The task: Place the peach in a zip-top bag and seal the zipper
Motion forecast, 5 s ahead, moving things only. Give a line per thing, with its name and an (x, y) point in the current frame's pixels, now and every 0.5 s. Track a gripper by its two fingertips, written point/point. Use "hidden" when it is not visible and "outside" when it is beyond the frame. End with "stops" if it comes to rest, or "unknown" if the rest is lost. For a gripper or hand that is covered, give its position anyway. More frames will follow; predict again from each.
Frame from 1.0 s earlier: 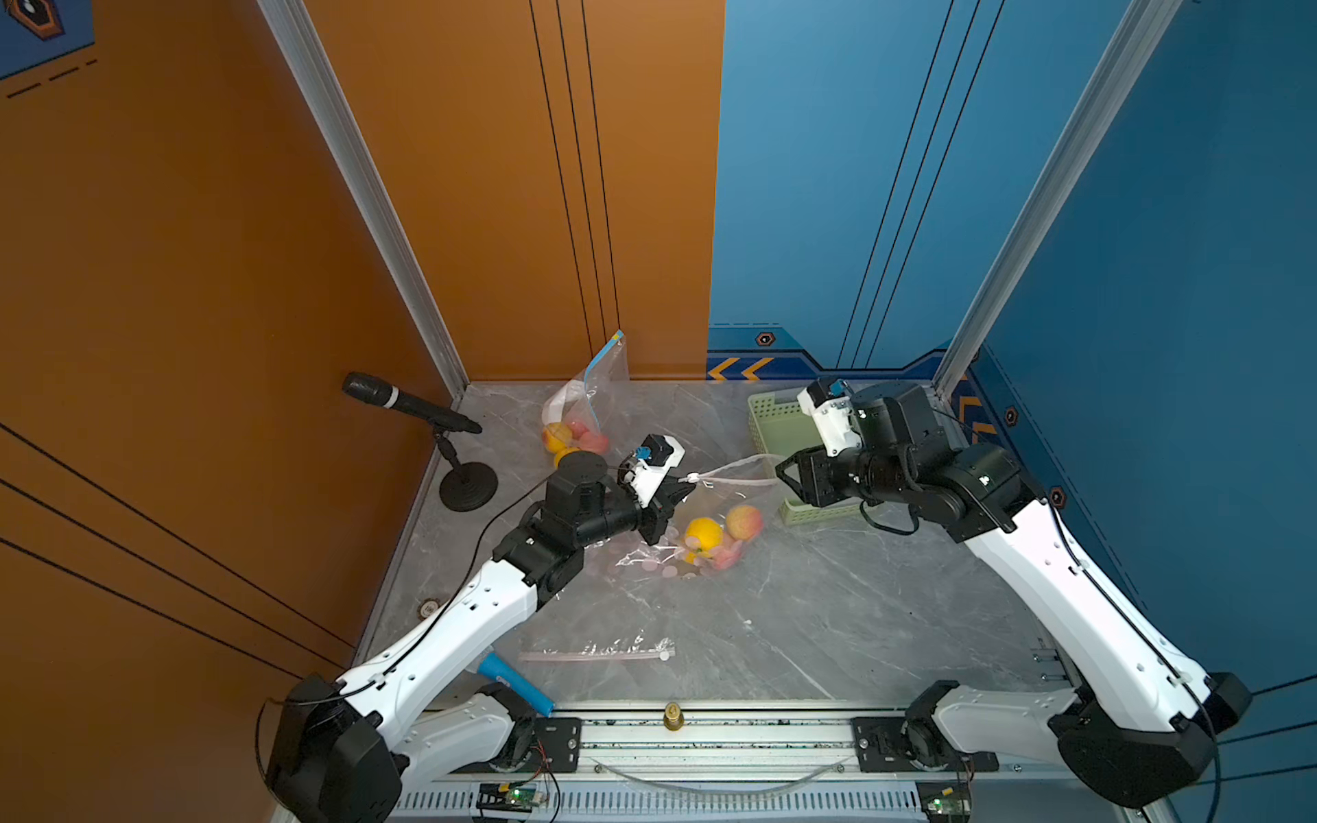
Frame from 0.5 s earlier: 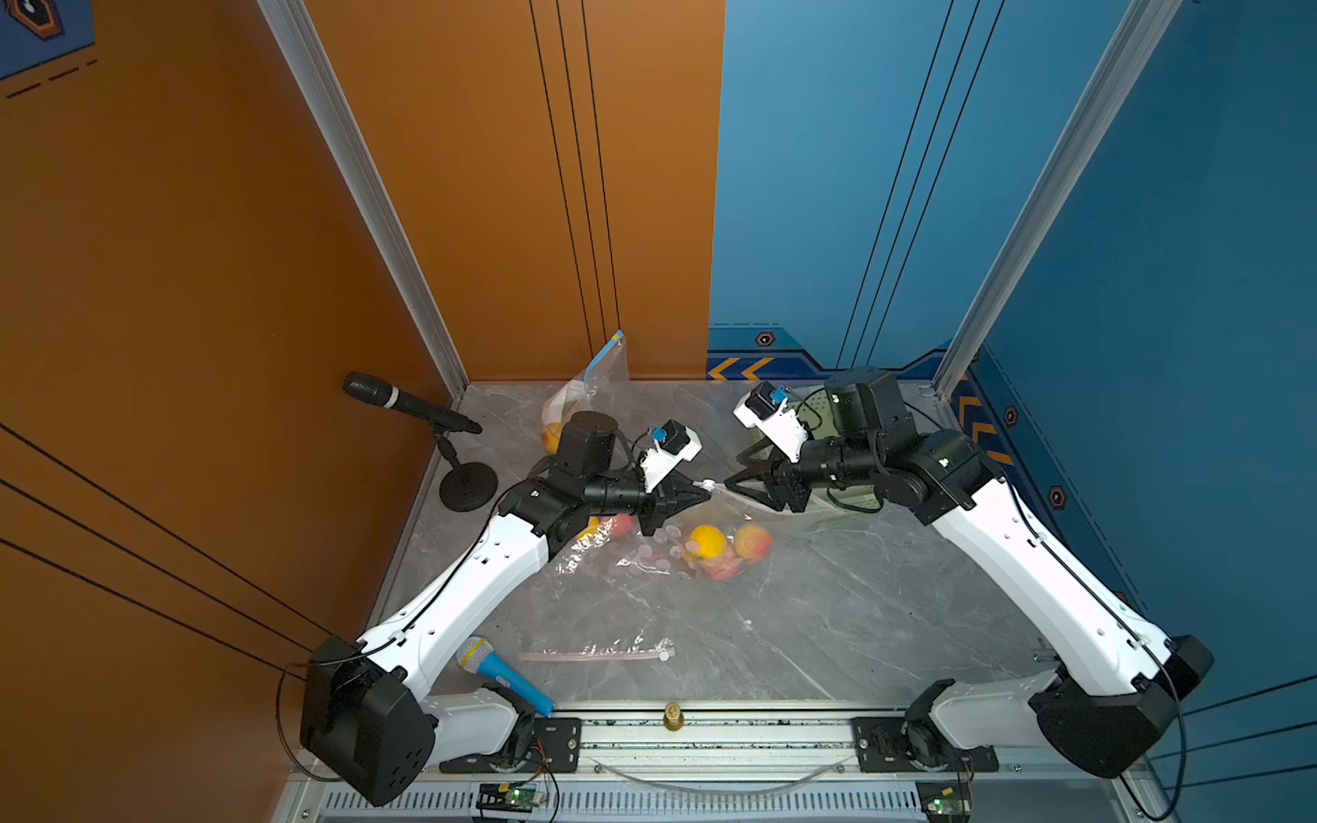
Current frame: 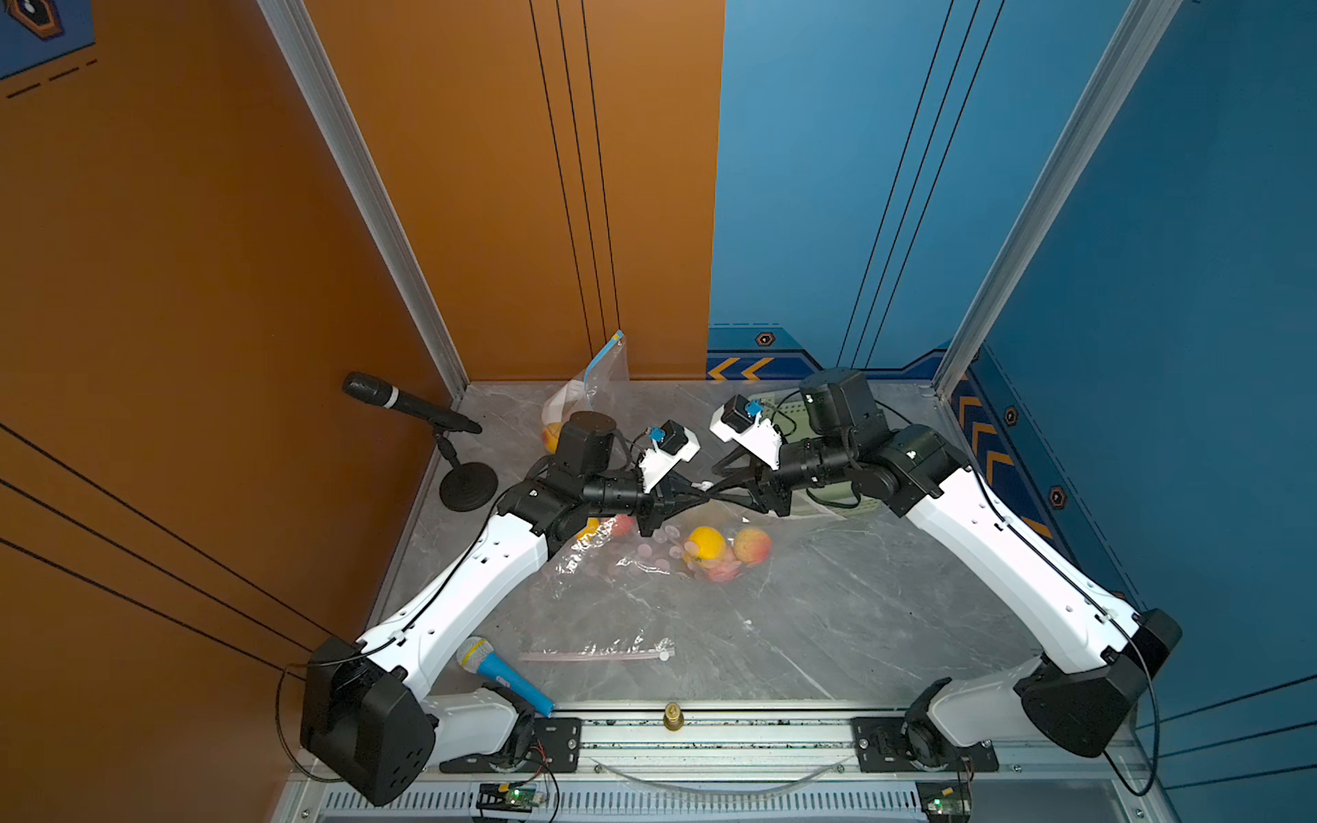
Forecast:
robot's left gripper: (708, 497)/(708, 498) (708, 496)/(708, 497) (706, 487)/(706, 488) (696, 481)/(697, 481) (675, 473)/(676, 474) (665, 466)/(666, 466) (657, 463)/(658, 463) stops
robot's right gripper: (709, 493)/(714, 473) (701, 491)/(703, 482) (705, 485)/(707, 480) (717, 485)/(719, 480) (733, 490)/(735, 484) (744, 496)/(746, 490) (751, 504)/(758, 490) (728, 492)/(732, 482) (732, 491)/(735, 485) (745, 492)/(747, 488) (776, 497)/(777, 493)

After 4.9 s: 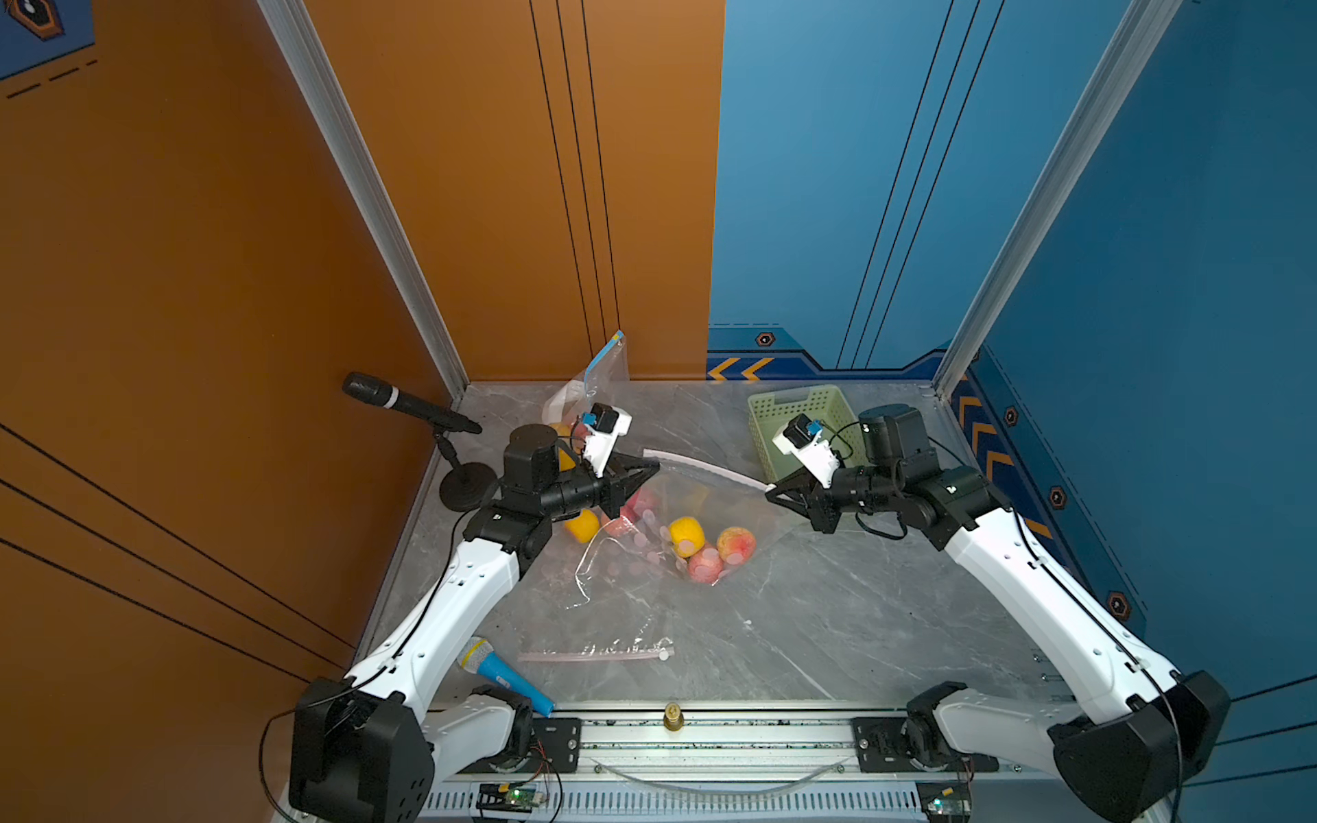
clear zip-top bag of peaches with white slider: (706, 518) (707, 516) (715, 491) (731, 463) stops
robot's left gripper: (656, 465)/(657, 466) (650, 461)/(650, 461) (661, 437)/(661, 437) (694, 373)/(694, 374) (680, 404)/(695, 409) (636, 384)/(672, 394) (554, 439)/(605, 439) (496, 537)/(548, 521) (483, 524)/(532, 508) (527, 499)/(573, 502) (539, 492)/(583, 499)
robot's right gripper: (768, 495)/(771, 492) (794, 498)/(796, 495) (803, 484)/(806, 481) (804, 457)/(807, 454) (787, 470)/(796, 467) (764, 470)/(792, 456) (837, 438)/(892, 435) (910, 510)/(968, 535) (900, 508)/(954, 530) (868, 497)/(918, 508) (857, 493)/(907, 500)

